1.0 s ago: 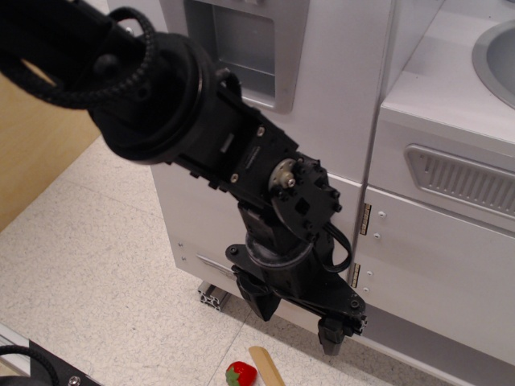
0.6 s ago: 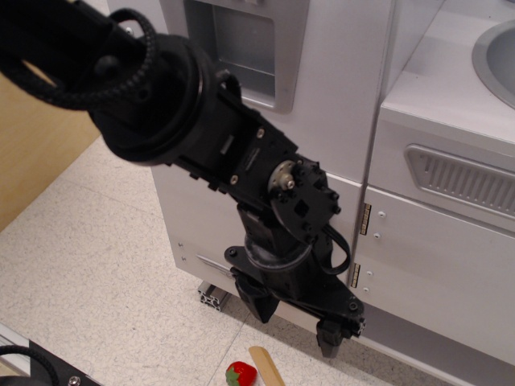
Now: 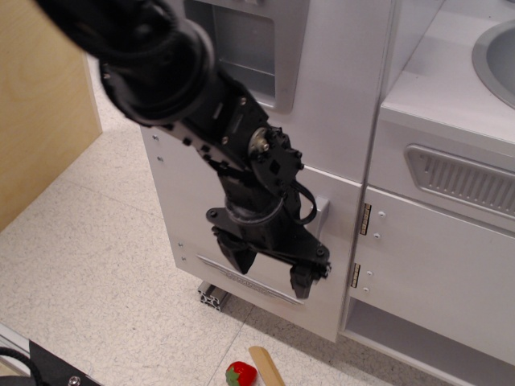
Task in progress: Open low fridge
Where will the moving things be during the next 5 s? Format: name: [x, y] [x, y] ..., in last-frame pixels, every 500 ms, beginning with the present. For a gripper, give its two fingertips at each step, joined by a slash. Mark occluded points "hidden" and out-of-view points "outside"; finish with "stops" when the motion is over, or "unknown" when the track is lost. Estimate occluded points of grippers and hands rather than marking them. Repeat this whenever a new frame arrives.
white lower fridge door: [251, 223] [251, 223] [251, 223] [249, 225] [241, 236] [239, 237] [238, 239] [234, 242] [231, 245] [194, 268] [159, 285]
black robot gripper: [244, 273]/[301, 298] [270, 251]/[325, 270] [299, 245]/[354, 262] [297, 248]/[324, 256] [271, 272]/[289, 280] [259, 265]/[295, 282] [264, 232]/[322, 254] [285, 235]/[342, 257] [306, 239]/[363, 259] [239, 265]/[294, 293] [178, 275]/[226, 303]

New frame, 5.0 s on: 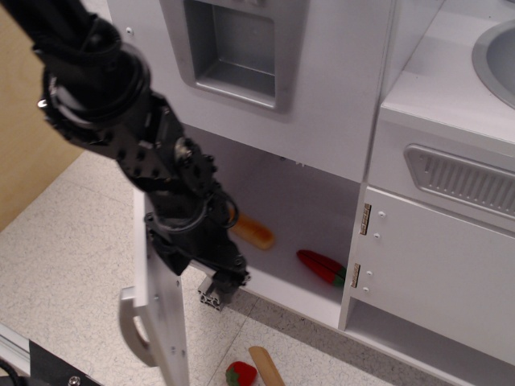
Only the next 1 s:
white lower fridge door: [159, 285] [111, 284] [83, 269]
black robot gripper: [178, 275]/[226, 303] [133, 262]/[180, 289] [119, 259]/[166, 285]

